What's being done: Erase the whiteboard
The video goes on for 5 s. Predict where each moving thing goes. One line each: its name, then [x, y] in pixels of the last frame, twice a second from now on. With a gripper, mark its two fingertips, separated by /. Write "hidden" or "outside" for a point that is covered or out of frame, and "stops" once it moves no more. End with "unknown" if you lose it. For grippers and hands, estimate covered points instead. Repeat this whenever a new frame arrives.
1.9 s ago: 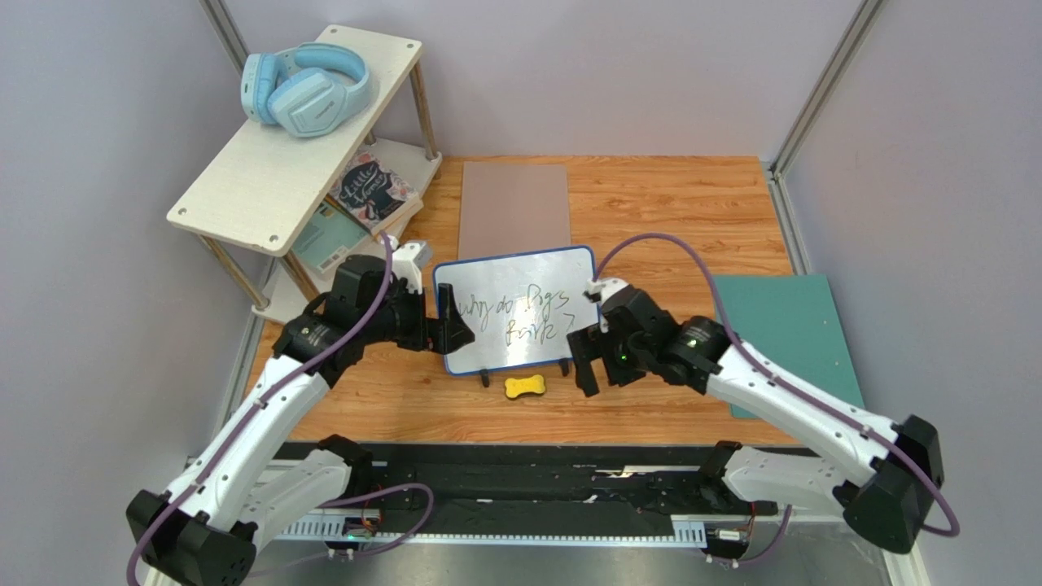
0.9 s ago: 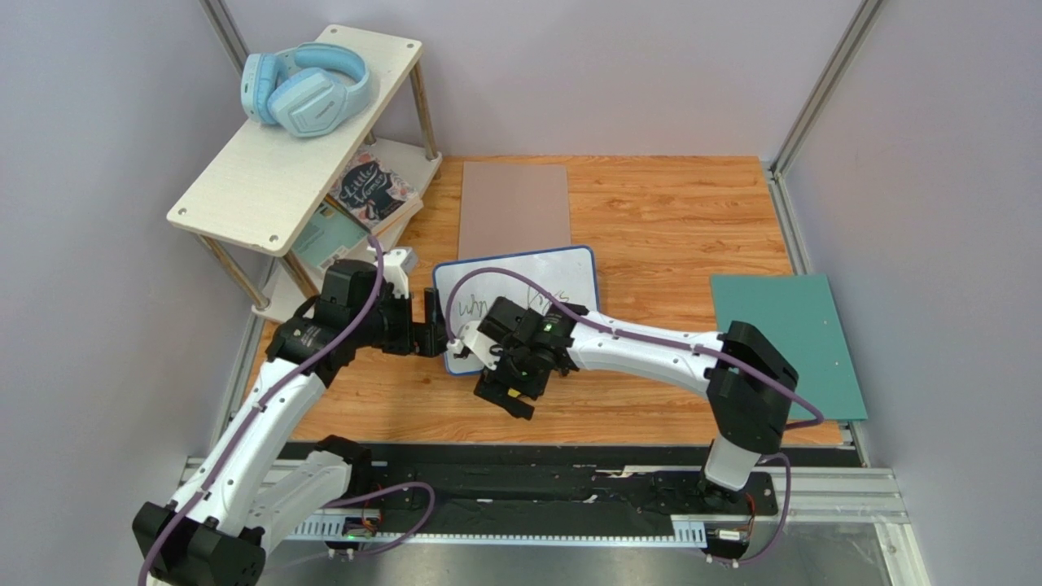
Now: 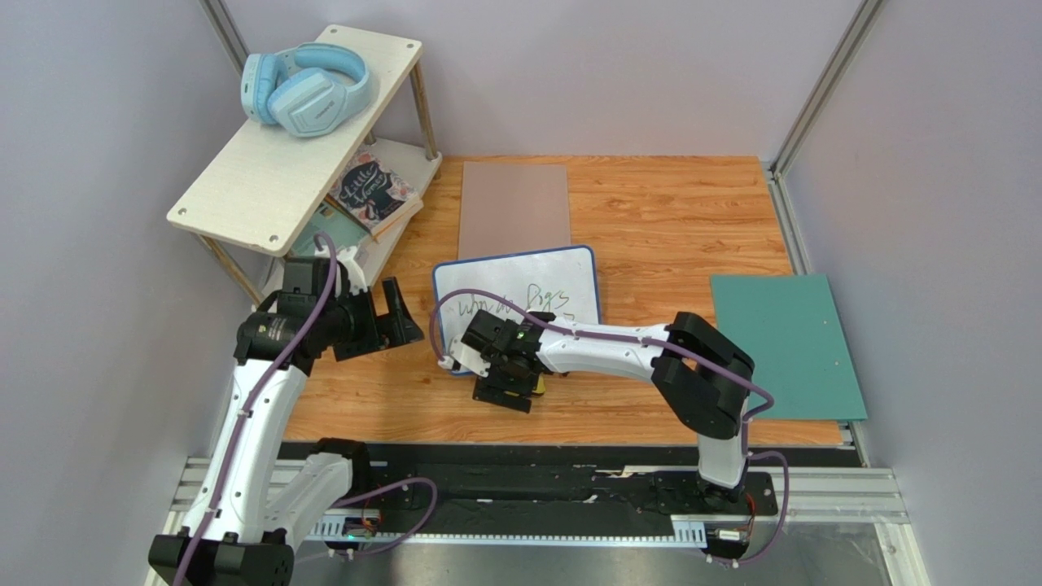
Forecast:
yellow bone-shaped eraser: [524, 386] [524, 386] hidden [536, 324] [536, 314] [541, 300] [545, 296] [553, 285] hidden hidden hidden
robot's left gripper: [379, 345]/[421, 333] [379, 352]/[421, 342] [382, 352]/[423, 343] [418, 322]/[446, 314] [419, 284]/[442, 273] [440, 275]/[460, 268] [461, 268]/[465, 268] [466, 272]/[469, 271] [463, 281]/[466, 280] stops
robot's right gripper: [519, 403]/[527, 369] [525, 401]/[531, 374] [528, 394]/[530, 385] [535, 356]/[540, 347] [544, 324]/[551, 318] [543, 314]/[551, 309] [547, 309]/[554, 304] [556, 297]/[565, 293] [537, 302]/[545, 297] [487, 328]/[493, 320] [487, 324]/[493, 317]

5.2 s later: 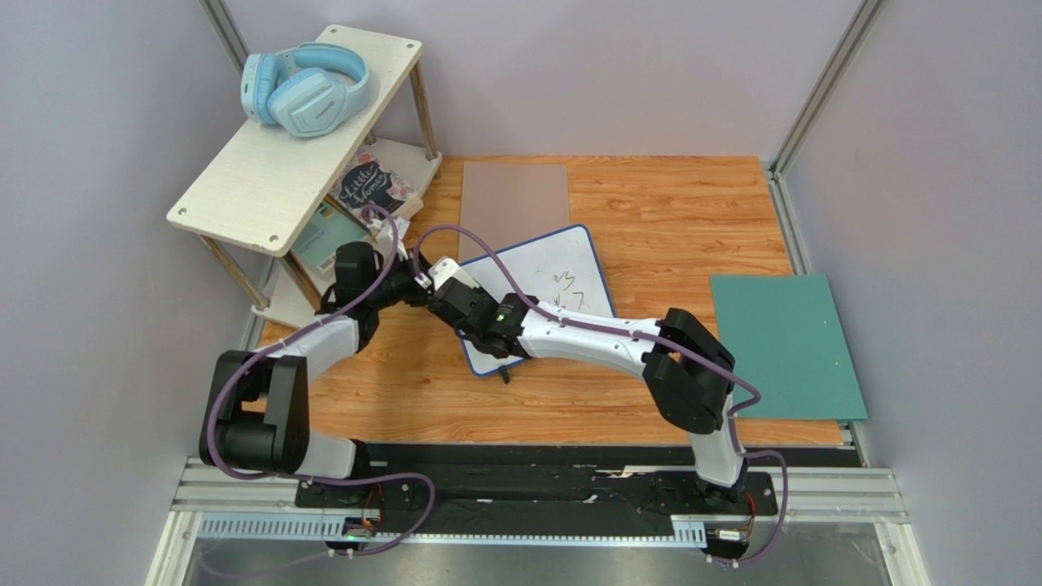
robot's right gripper: [488, 317]/[495, 311] [508, 281]/[517, 277] [481, 323]/[487, 316] [501, 307]/[509, 301] [506, 316]/[514, 310] [490, 331]/[497, 324] [482, 293]/[489, 287] [492, 320]/[499, 313] [492, 323]/[499, 316] [488, 322]/[494, 315] [494, 315]/[502, 308]

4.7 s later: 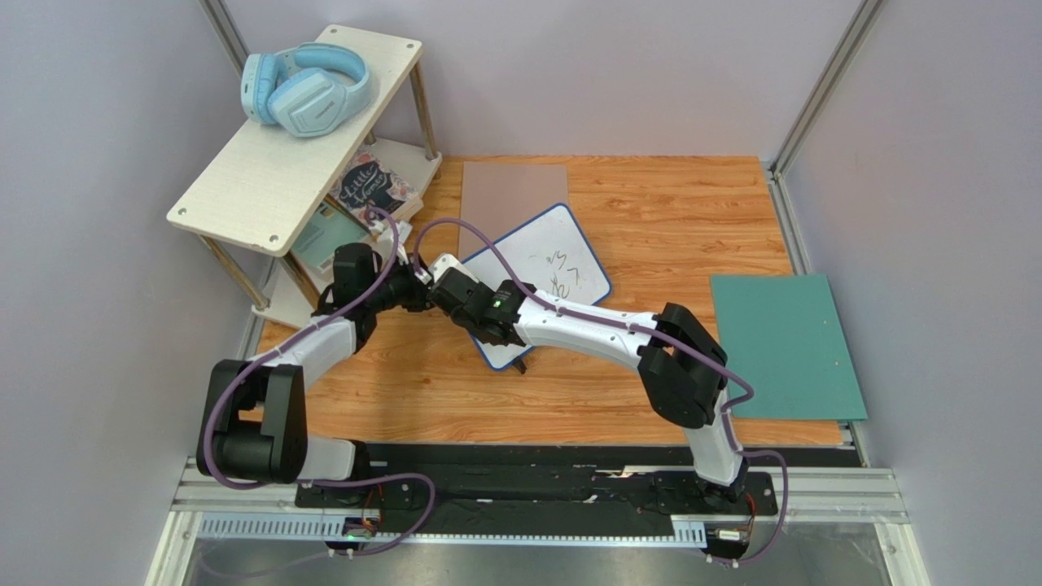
robot's right gripper: [490, 320]/[496, 313] [516, 297]/[523, 291] [569, 266]/[578, 263] [545, 255]/[554, 251] [526, 250]/[535, 246] [573, 248]/[582, 246] [563, 279]/[572, 276] [584, 274]/[593, 273] [557, 296]/[565, 292] [527, 317]/[534, 311] [544, 293]/[552, 289]

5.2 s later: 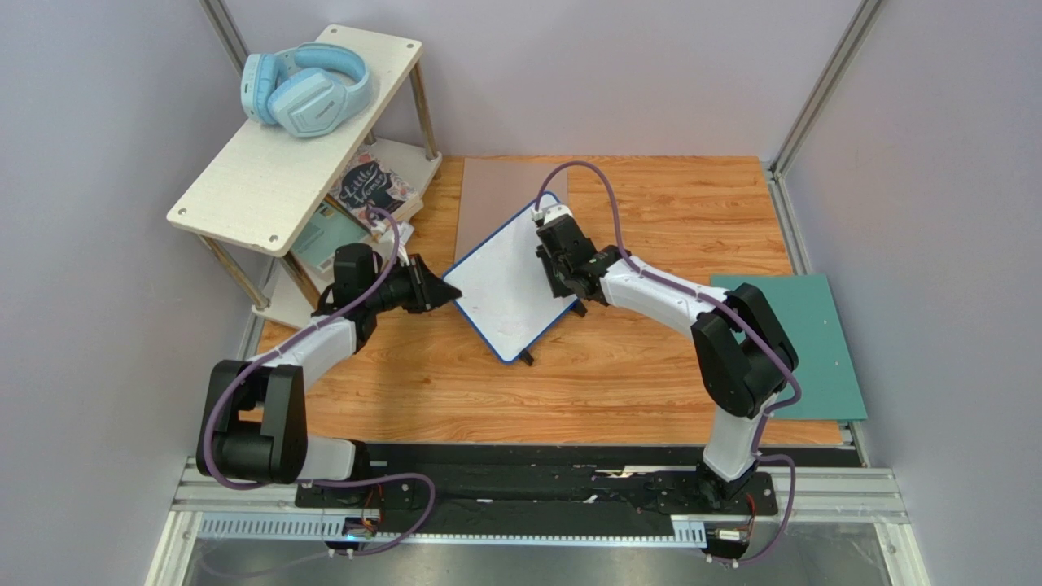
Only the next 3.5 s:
blue-framed whiteboard: [526, 278] [526, 277] [521, 282] [518, 284] [515, 285] [513, 285] [505, 286] [499, 289]
robot's left gripper: [456, 292]/[459, 292] [455, 293]/[457, 293] [452, 299]/[454, 299] [446, 303]/[452, 302] [429, 305]/[447, 304] [417, 300]/[438, 300] [403, 310]/[438, 310] [400, 309]/[436, 309]
robot's right gripper: [557, 284]/[566, 281] [562, 284]/[570, 282] [594, 268]/[604, 267] [613, 312]/[643, 315] [609, 308]/[632, 310] [597, 299]/[597, 299] [575, 315]/[575, 315] [556, 338]/[556, 338]

